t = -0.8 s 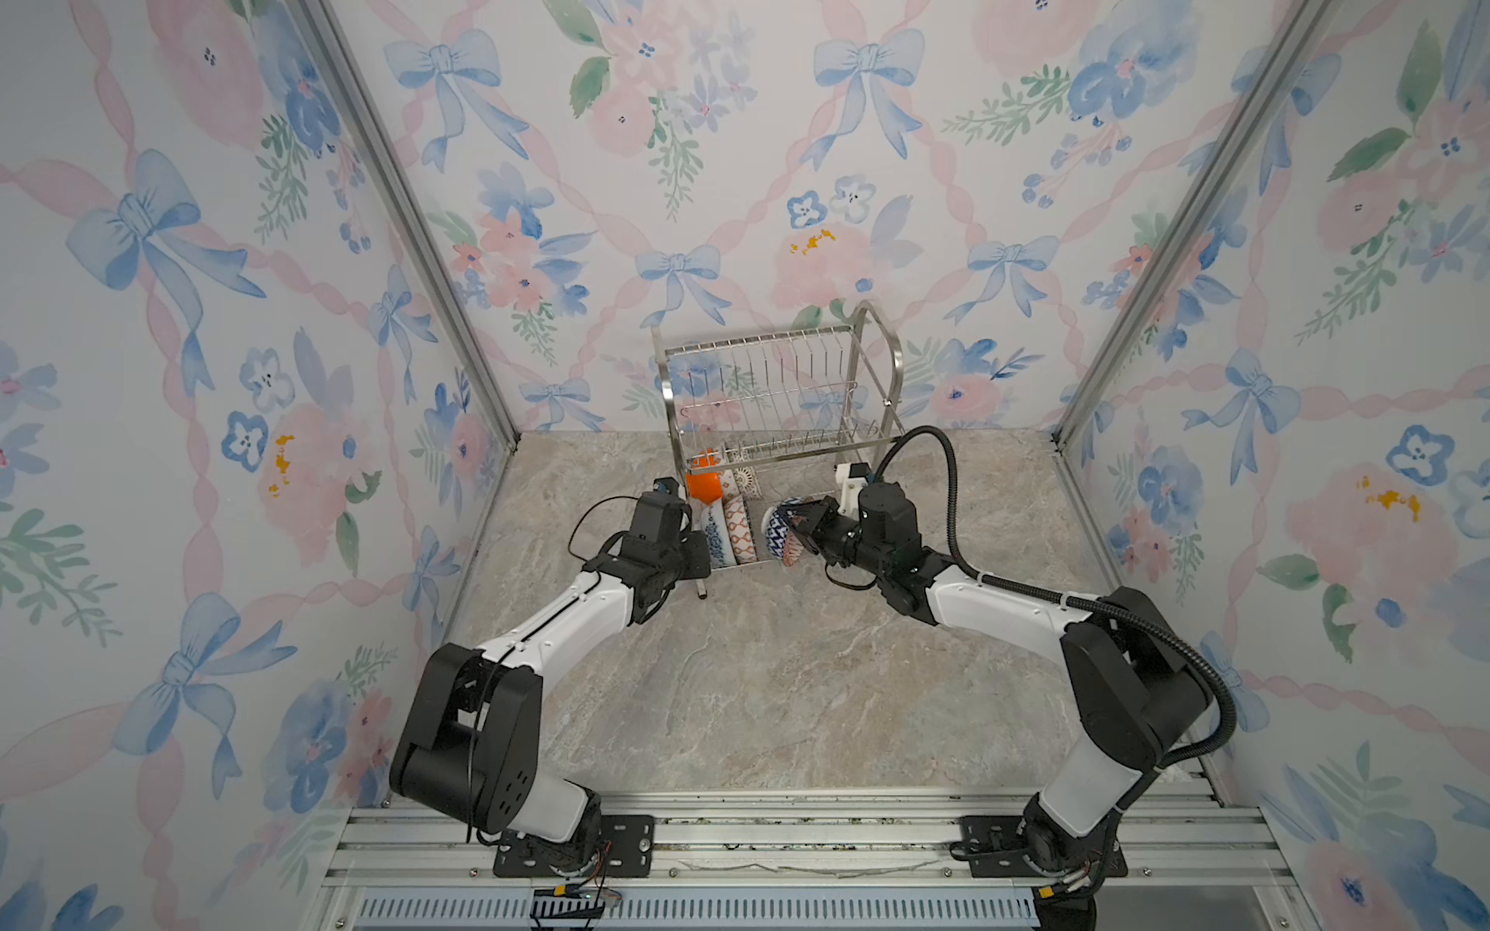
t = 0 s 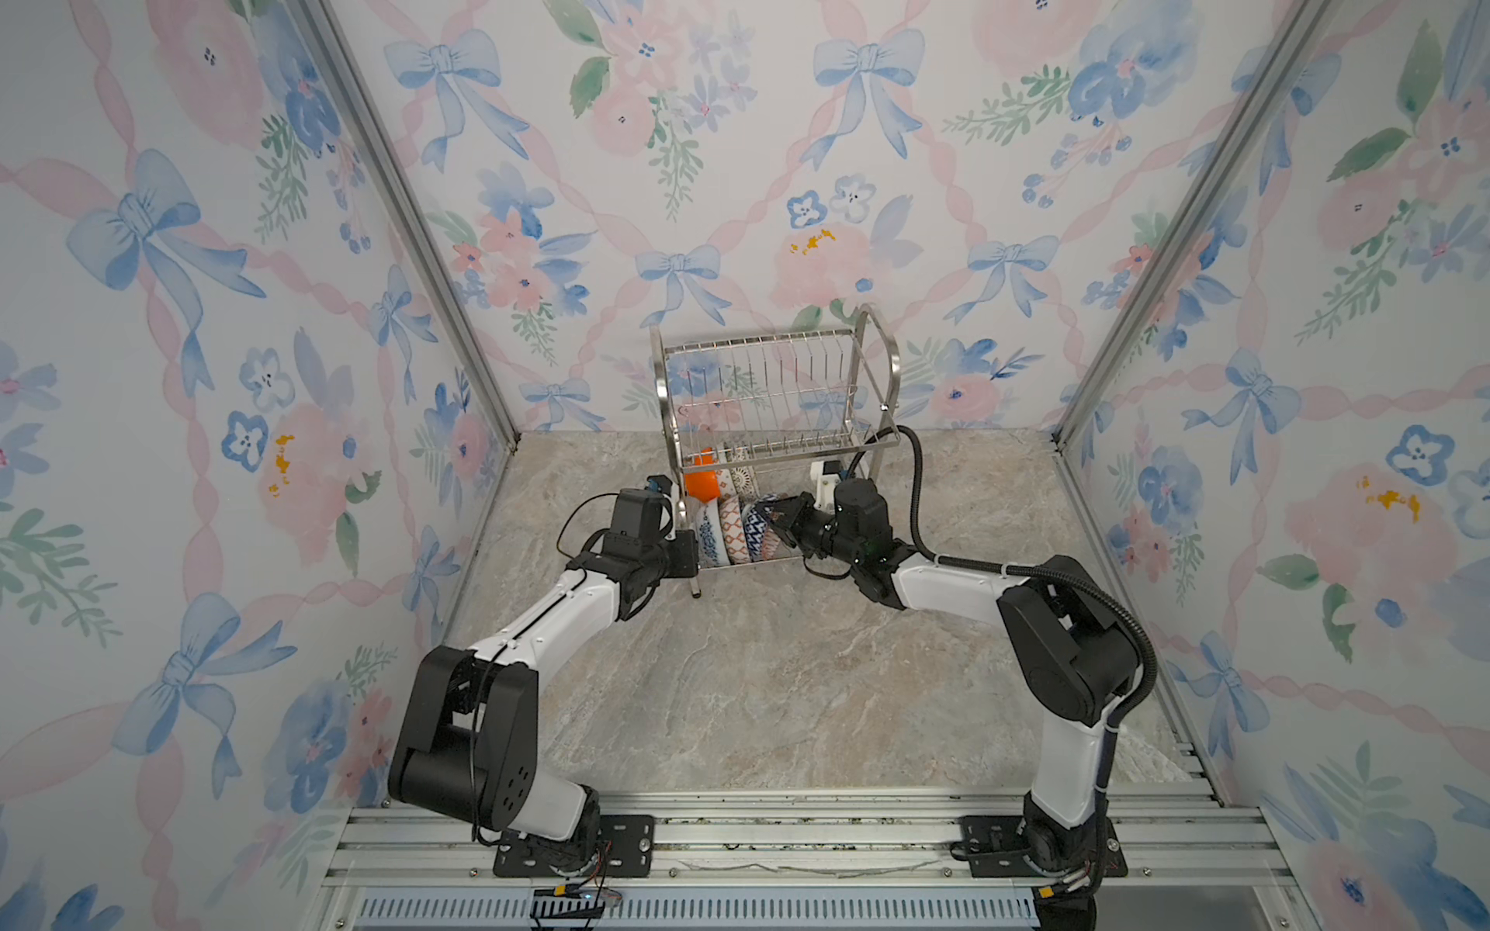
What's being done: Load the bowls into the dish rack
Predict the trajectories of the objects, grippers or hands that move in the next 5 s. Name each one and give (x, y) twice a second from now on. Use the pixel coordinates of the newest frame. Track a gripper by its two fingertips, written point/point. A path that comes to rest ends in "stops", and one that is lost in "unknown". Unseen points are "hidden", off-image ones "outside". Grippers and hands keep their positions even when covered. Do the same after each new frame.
robot's right gripper: (756, 508)/(756, 509) (750, 507)/(751, 508) (742, 510)/(742, 510) (739, 514)/(740, 515) (739, 516)/(740, 517) (742, 518)/(743, 519) (744, 521)/(745, 521) (749, 521)/(751, 521) (754, 522)/(760, 526) (761, 521)/(770, 526) (784, 524)/(795, 529)

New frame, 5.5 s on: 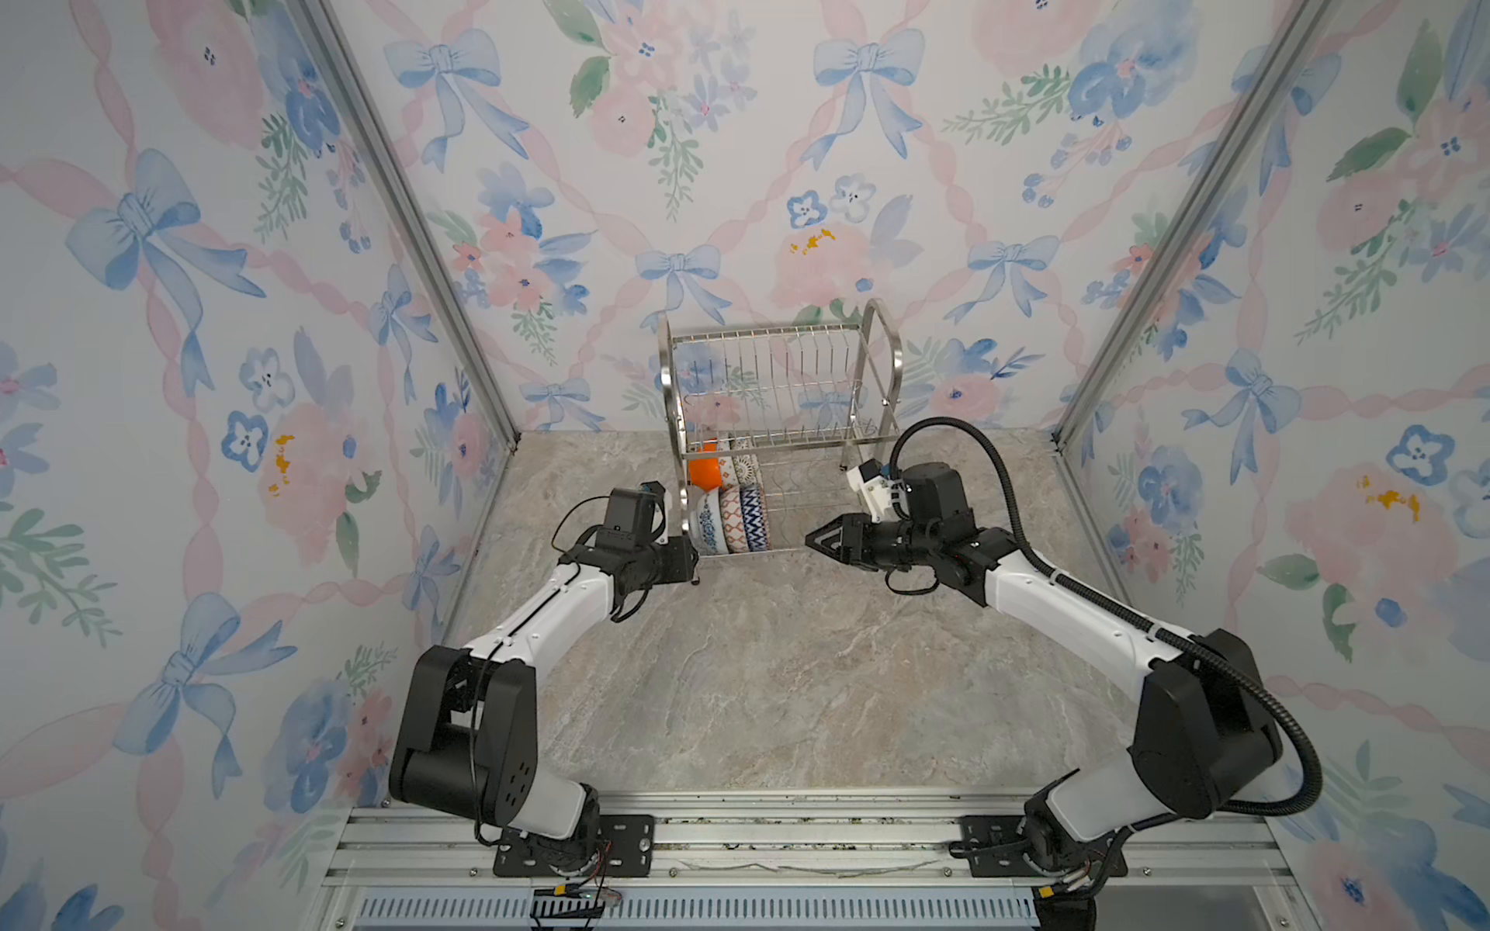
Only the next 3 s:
robot's left gripper: (673, 559)/(697, 557) (655, 566)/(697, 557) (591, 561)/(652, 547) (542, 613)/(604, 597) (567, 571)/(624, 564) stops
robot's right gripper: (807, 541)/(821, 546) (850, 540)/(874, 547) (965, 550)/(1024, 564) (1008, 587)/(1074, 598) (997, 558)/(1058, 572) (974, 562)/(1031, 571) (970, 555)/(1026, 562)

